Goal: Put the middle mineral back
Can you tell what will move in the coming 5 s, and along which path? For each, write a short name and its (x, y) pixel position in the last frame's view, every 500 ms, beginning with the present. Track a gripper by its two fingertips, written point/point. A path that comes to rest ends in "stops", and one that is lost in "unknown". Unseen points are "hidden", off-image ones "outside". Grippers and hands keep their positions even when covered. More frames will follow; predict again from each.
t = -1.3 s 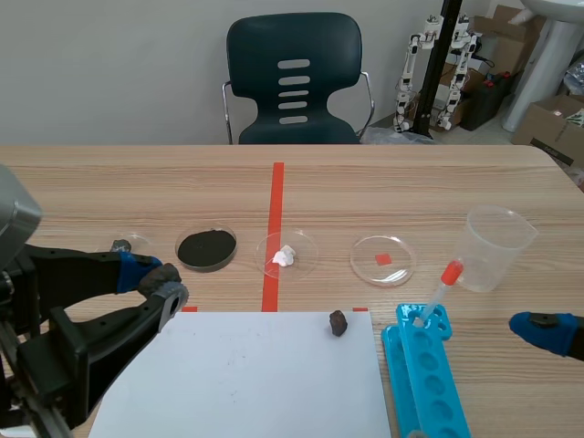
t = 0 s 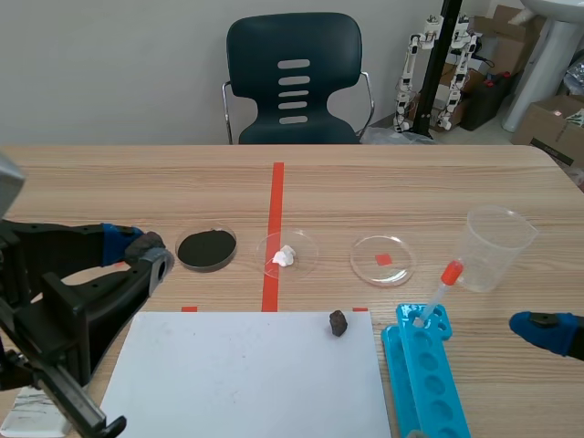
rounded dark brown mineral: (145, 249) (177, 269) (206, 292) (215, 309) hidden hidden (238, 328) stops
robot's left gripper: (152, 242)/(166, 252) (168, 250)/(181, 258) (210, 284)/(220, 291) (232, 321)/(241, 326) (240, 324)/(250, 328) (226, 315)/(261, 329) (215, 300)/(280, 326) (201, 208)/(278, 243) (181, 212)/(257, 251) stops

